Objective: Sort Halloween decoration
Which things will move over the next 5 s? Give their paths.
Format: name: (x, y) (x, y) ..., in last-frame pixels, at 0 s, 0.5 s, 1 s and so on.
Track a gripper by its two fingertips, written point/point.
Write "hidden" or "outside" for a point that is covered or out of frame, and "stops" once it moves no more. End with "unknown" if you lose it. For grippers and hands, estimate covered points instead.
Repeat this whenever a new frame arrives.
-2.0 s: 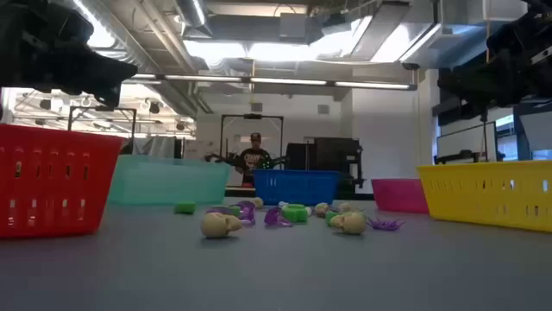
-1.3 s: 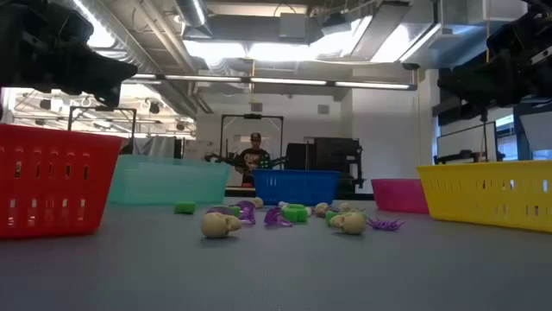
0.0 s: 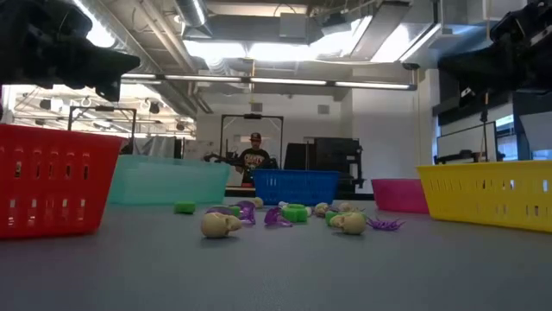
small beige skull: (346, 208) (346, 208) (346, 208) (346, 208) (346, 208) (346, 208) (346, 208) (346, 208) (346, 196) (360, 134) (397, 122)
robot's left gripper: (139, 63)/(139, 63) (149, 71)/(149, 71) (151, 70)/(151, 70) (152, 74)/(150, 65) (152, 74)/(149, 64) (152, 74)/(150, 65) (152, 75)/(150, 65) (152, 75)/(150, 65) (152, 75)/(150, 65) (152, 73)/(150, 63) (152, 67)/(149, 56)
robot's right gripper: (439, 61)/(438, 62) outside/(444, 11) outside (351, 43)/(343, 60) (346, 144)/(337, 153) (355, 203)/(343, 202) (350, 222)/(338, 218) (347, 222)/(341, 220) (346, 216)/(343, 215) (363, 134)/(359, 136) (400, 129)/(396, 130)

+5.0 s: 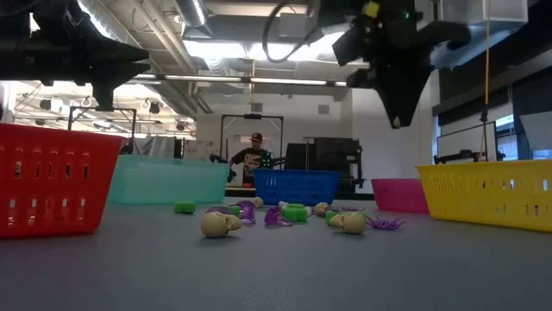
small beige skull: (397, 122) (406, 165) hidden hidden hidden hidden hidden hidden hidden hidden hidden
green plastic fangs: (231, 212) (231, 212) (231, 212) (231, 212) (231, 212) (231, 212) (231, 212) (231, 212) (231, 212) (234, 209) (246, 194)
red plastic basket: (56, 181) (56, 181) (56, 181) (56, 181) (56, 181) (56, 181) (56, 181) (59, 178) (72, 170) (78, 181) (78, 181)
robot's left gripper: (152, 67)/(149, 56) (152, 59)/(149, 48) (152, 54)/(149, 43) (167, 31)/(162, 19) (230, 5)/outside (276, 84)/(272, 72) (252, 174)/(243, 168) (239, 195)/(226, 194) (235, 218)/(221, 220) (227, 220)/(222, 220) (241, 198)/(238, 198)
robot's right gripper: (400, 129)/(396, 130) (410, 169)/(406, 170) (408, 171)/(401, 171) (408, 171)/(399, 171) (409, 160)/(400, 161) (399, 148)/(391, 149) (397, 147)/(389, 149) stops

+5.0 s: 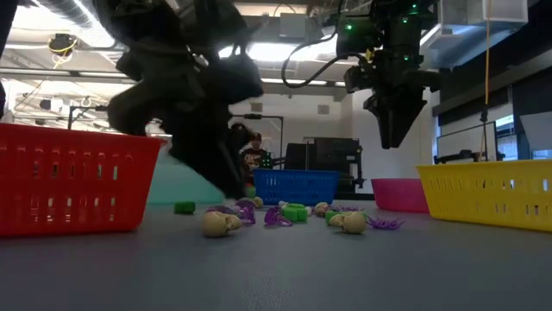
green plastic fangs: (247, 193) (260, 124) (226, 124) (191, 146) hidden hidden hidden hidden hidden hidden hidden
robot's left gripper: (243, 193)/(240, 192) (266, 118)/(265, 117) (213, 134)/(213, 134) (183, 150)/(183, 150) (183, 150)/(184, 151) (184, 138)/(187, 136) (185, 130)/(186, 128) (192, 126)/(193, 123) (193, 126)/(194, 122) (194, 125)/(195, 122) (197, 124)/(198, 120)
robot's right gripper: (393, 147)/(385, 149) (393, 147)/(386, 149) (392, 147)/(384, 148) (391, 147)/(384, 148) (388, 147)/(380, 148) (358, 114)/(348, 119) (338, 87)/(321, 90) (351, 135)/(329, 132) (357, 177)/(334, 173) (357, 195)/(332, 190) (360, 210)/(334, 206)

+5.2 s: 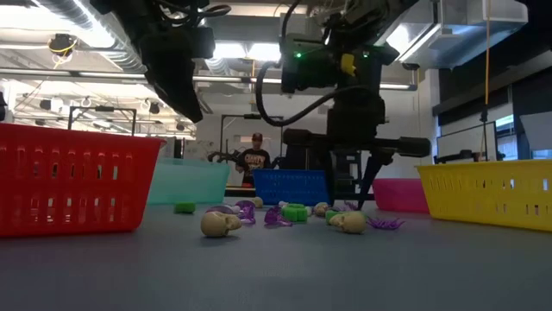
purple plastic spider: (348, 207) (349, 207) (349, 207) (349, 206) (334, 186) (308, 158) (294, 163) hidden hidden hidden hidden
robot's left gripper: (198, 123)/(200, 120) (199, 123)/(201, 119) (199, 123)/(201, 119) (199, 123)/(201, 119) (199, 123)/(201, 119) (199, 123)/(201, 119) (201, 119)/(202, 113) (226, 87)/(224, 76) (261, 85)/(256, 70) (218, 178)/(205, 173) (185, 199)/(171, 194)
robot's right gripper: (357, 211)/(332, 207) (362, 211)/(337, 208) (359, 211)/(341, 208) (351, 210)/(348, 209) (340, 191)/(339, 191) (298, 150)/(297, 150) (297, 154)/(293, 153) (298, 155)/(289, 149) (316, 130)/(309, 124) (354, 93)/(346, 96) (356, 92)/(347, 96)

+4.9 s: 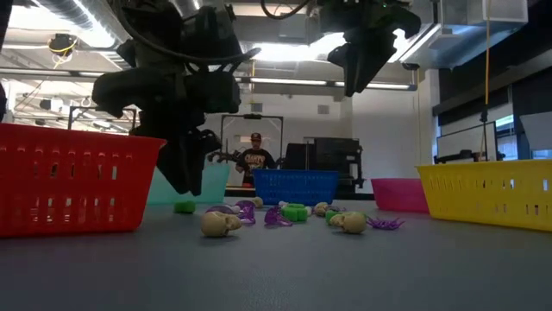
green plastic fangs: (185, 207) (185, 207) (185, 207) (185, 207) (196, 191) (209, 171) (202, 153) (184, 140) (182, 143) hidden hidden
robot's left gripper: (194, 196)/(181, 191) (181, 200)/(167, 196) (196, 197)/(184, 195) (190, 213)/(177, 212) (185, 212)/(181, 212) (207, 184)/(204, 183) (214, 141)/(212, 141) (181, 138)/(179, 139) (174, 145)/(173, 145) (176, 145)/(173, 146) (180, 145)/(179, 145)
robot's right gripper: (356, 92)/(347, 96) (355, 92)/(346, 96) (352, 92)/(344, 95) (352, 92)/(344, 95) (353, 92)/(344, 95) (382, 91)/(372, 97) (400, 75)/(389, 83) (399, 98)/(389, 104) (377, 98)/(369, 103) stops

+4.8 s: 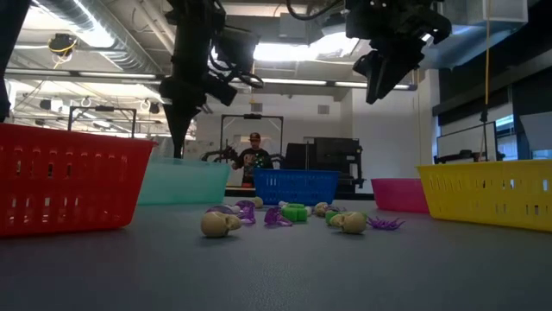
small beige skull: (256, 203) (256, 203) (256, 203) (256, 203) (256, 203) (256, 203) (256, 203) (259, 203) (268, 198) (292, 178) (330, 115)
robot's left gripper: (179, 145)/(177, 147) (206, 137)/(206, 135) (257, 120)/(259, 115) (263, 150)/(267, 146) (254, 176)/(258, 174) (258, 189)/(262, 189) (254, 207)/(258, 209) (255, 208)/(256, 209) (256, 208)/(257, 209) (290, 181)/(291, 180) (339, 116)/(340, 114)
robot's right gripper: (376, 98)/(368, 102) (375, 97)/(367, 102) (371, 96)/(364, 101) (367, 94)/(360, 99) (367, 94)/(360, 99) (366, 94)/(359, 99) (364, 93)/(357, 98) (364, 93)/(357, 98) (364, 93)/(357, 98) (364, 93)/(357, 98) (345, 57)/(340, 63)

